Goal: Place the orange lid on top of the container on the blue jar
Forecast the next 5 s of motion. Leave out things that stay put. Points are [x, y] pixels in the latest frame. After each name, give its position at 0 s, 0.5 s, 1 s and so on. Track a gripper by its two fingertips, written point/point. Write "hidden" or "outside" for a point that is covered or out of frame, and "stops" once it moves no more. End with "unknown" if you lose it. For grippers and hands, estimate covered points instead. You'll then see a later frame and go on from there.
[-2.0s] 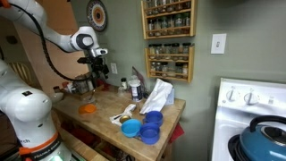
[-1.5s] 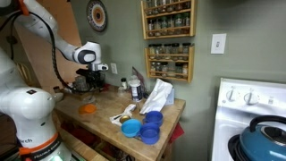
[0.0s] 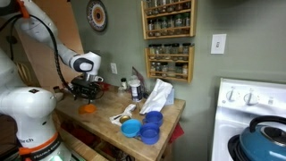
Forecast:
gripper: [89, 104]/[76, 100] [91, 102]/[78, 100] [96, 103]/[83, 102] [92, 102]/[80, 101] [92, 102]/[80, 101] [93, 103]/[80, 102] [91, 105]/[83, 105] [86, 107]/[84, 107] [89, 107]/[81, 107] [86, 108]/[86, 108] [92, 107]/[92, 107]

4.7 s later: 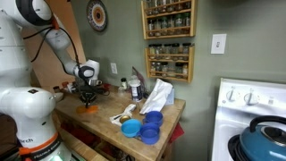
bright orange lid: [92, 109] [92, 109] [92, 109] [92, 109] [92, 109] [91, 109] [91, 109] [98, 103] [105, 97] [112, 90] [114, 81]
gripper: [87, 107]/[87, 107] [94, 108]/[93, 108] [99, 105]/[91, 105] [104, 104]/[92, 104] [101, 105]/[90, 105] [97, 109]/[93, 109] [95, 109]/[95, 109] [103, 101]/[103, 101] [108, 94]/[107, 94] [116, 88]/[116, 88] [116, 79]/[116, 78]

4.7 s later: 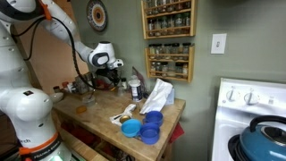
bright orange lid: [114, 88] [114, 78] [119, 73] [124, 71] [126, 71] [126, 71] [125, 68] [127, 68] [129, 70] [131, 73] [132, 74]
gripper: [116, 86]/[116, 86] [116, 76]/[116, 76] [116, 76]/[116, 76] [128, 73]/[128, 72] [126, 73]/[126, 73] [127, 73]/[127, 73] [125, 72]/[125, 72] [127, 71]/[127, 70] [131, 70]/[131, 70] [132, 73]/[132, 73] [133, 76]/[133, 75]

